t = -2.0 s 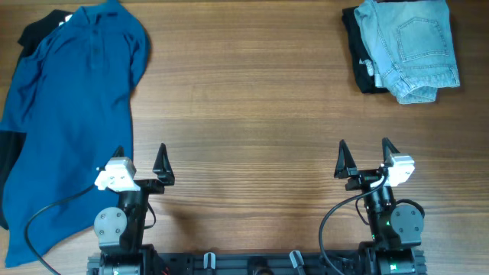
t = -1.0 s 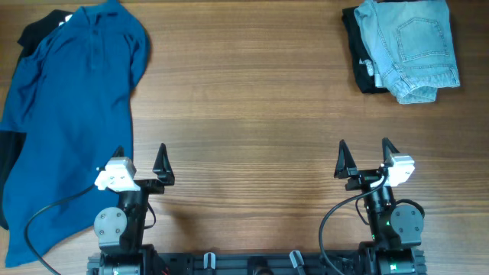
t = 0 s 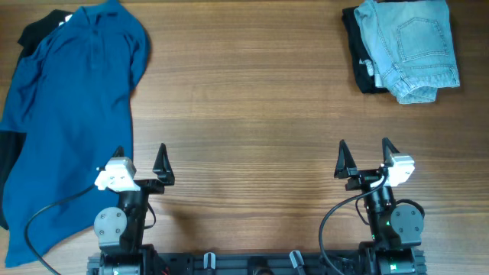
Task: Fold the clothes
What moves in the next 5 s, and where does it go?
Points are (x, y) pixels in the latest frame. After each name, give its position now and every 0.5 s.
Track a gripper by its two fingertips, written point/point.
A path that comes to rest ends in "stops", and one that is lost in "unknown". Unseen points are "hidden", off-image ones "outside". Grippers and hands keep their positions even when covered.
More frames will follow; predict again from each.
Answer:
blue polo shirt: (73, 125) (73, 125) (73, 125) (73, 125) (73, 125) (73, 125) (73, 125) (115, 121) (186, 113) (233, 106) (241, 103)
robot's left gripper: (123, 146)/(162, 145) (123, 146)/(162, 145) (126, 145)/(165, 144) (108, 133)/(151, 128) (116, 98)/(155, 88) (121, 83)/(155, 77) (115, 100)/(131, 97) (139, 84)/(139, 84) (247, 78)/(247, 78) (267, 38)/(283, 37) (134, 83)/(169, 71)
robot's right gripper: (343, 141)/(382, 139) (344, 141)/(383, 139) (345, 139)/(385, 135) (345, 96)/(390, 89) (313, 64)/(348, 57) (304, 80)/(334, 77) (302, 86)/(330, 86) (306, 73)/(324, 75) (330, 67)/(347, 73) (353, 67)/(367, 76) (327, 86)/(344, 91)

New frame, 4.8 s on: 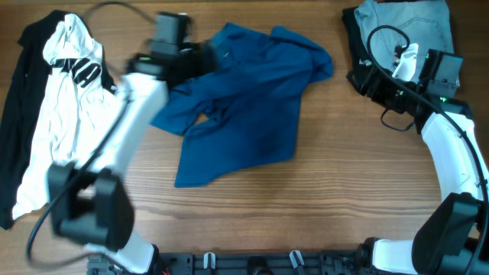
blue polo shirt: (241, 102) (240, 104) (240, 104) (233, 103) (225, 102) (236, 103) (248, 103) (257, 104) (257, 104) (253, 102) (248, 95)
robot's left gripper: (182, 64)/(216, 55) (128, 106)/(162, 95) (131, 111)/(159, 103) (146, 111)/(146, 111) (106, 62)/(106, 61) (104, 72)/(104, 72) (132, 87)/(132, 87) (138, 92)/(138, 92) (141, 92)/(141, 92) (141, 92)/(142, 92) (95, 51)/(95, 51)
robot's right gripper: (349, 74)/(364, 83) (292, 99)/(312, 99) (257, 125)/(277, 119) (265, 140)/(282, 136) (267, 154)/(288, 152) (303, 137)/(303, 137) (331, 76)/(366, 82) (335, 132)/(366, 146) (336, 172)/(356, 184) (342, 173)/(342, 173) (374, 73)/(375, 74)

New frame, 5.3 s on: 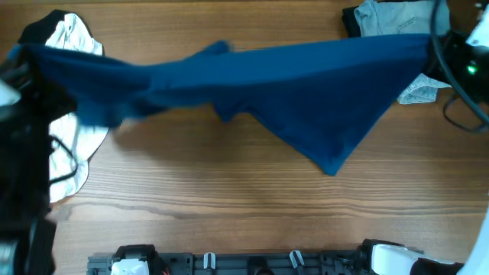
blue polo shirt: (246, 90) (187, 153) (214, 178) (220, 209) (228, 148) (237, 95) (237, 98) (235, 110) (235, 113) stops
robot's left gripper: (21, 45)/(21, 45) outside outside outside outside outside outside (130, 34)/(130, 34) (125, 67)/(126, 67) (127, 88)/(132, 87) (99, 82)/(136, 71)
robot's right gripper: (433, 43)/(434, 43) (483, 76)/(484, 76) (475, 71)/(477, 71) outside (451, 37)/(453, 37) outside (351, 3)/(352, 3) (348, 48)/(349, 48) (360, 59)/(360, 59) (353, 62)/(360, 64) (348, 62)/(368, 67)

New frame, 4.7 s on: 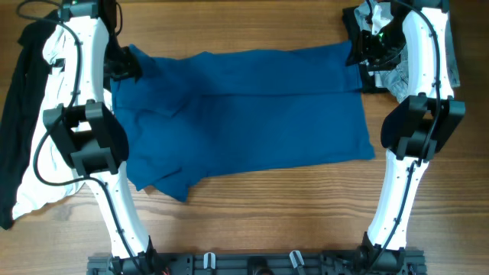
robot's left gripper: (107, 90)/(137, 81) (87, 60)/(127, 44) (88, 103)/(134, 78) (156, 177)/(189, 152) (163, 192)/(188, 169) (166, 201)/(182, 184) (174, 190)/(175, 189) (171, 153)/(171, 153) (170, 144)/(170, 144) (169, 146)/(169, 146) (160, 163)/(161, 163)
robot's right gripper: (347, 64)/(367, 68) (360, 43)/(383, 49) (374, 68)/(403, 77) (359, 110)/(387, 118) (348, 122)/(376, 130) (347, 117)/(376, 125) (347, 116)/(376, 125) (345, 131)/(373, 142) (347, 152)/(367, 166) (348, 153)/(363, 166) (353, 170)/(353, 170)

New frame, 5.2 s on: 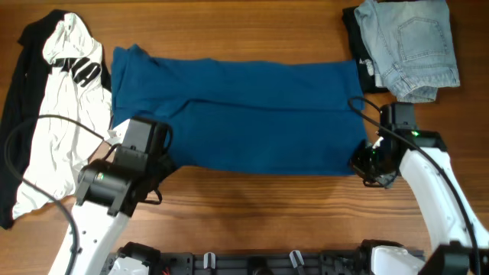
blue polo shirt: (237, 115) (235, 106) (235, 98) stops
robot's left gripper: (156, 162)/(156, 162) (170, 119)/(170, 119) (161, 84)/(161, 84) (149, 82)/(181, 68) (163, 98)/(195, 84) (166, 105)/(198, 90) (164, 107)/(196, 92) (161, 105)/(193, 90) (160, 104)/(193, 90) (156, 103)/(189, 88) (155, 107)/(188, 93)
robot's right gripper: (356, 171)/(357, 171) (352, 134)/(353, 134) (349, 108)/(350, 108) (335, 95)/(362, 110) (335, 83)/(367, 89) (334, 96)/(366, 99) (335, 94)/(367, 96) (333, 102)/(365, 105) (337, 103)/(368, 106) (338, 100)/(349, 102) (367, 90)/(367, 90)

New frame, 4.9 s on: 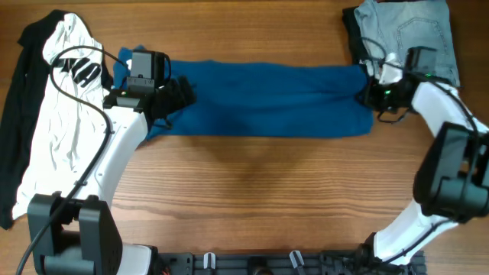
blue polo shirt: (239, 99) (225, 97) (219, 97) (216, 97) (216, 97) (216, 97) (216, 97) (216, 97) (217, 97) (188, 95) (202, 92)
robot's left gripper: (155, 105)/(188, 91) (134, 112)/(167, 94) (127, 110)/(159, 92) (127, 110)/(159, 92) (127, 111)/(159, 92) (127, 109)/(159, 91) (108, 105)/(143, 91) (121, 102)/(152, 97) (156, 94)/(161, 93) (127, 74)/(128, 74) (170, 67)/(171, 67)
robot's right gripper: (357, 97)/(358, 97) (319, 89)/(319, 89) (258, 86)/(269, 84) (272, 80)/(293, 78) (278, 78)/(282, 78) (241, 65)/(256, 64) (258, 74)/(290, 70) (261, 81)/(293, 76) (261, 81)/(293, 76) (272, 85)/(272, 85) (263, 96)/(263, 96)

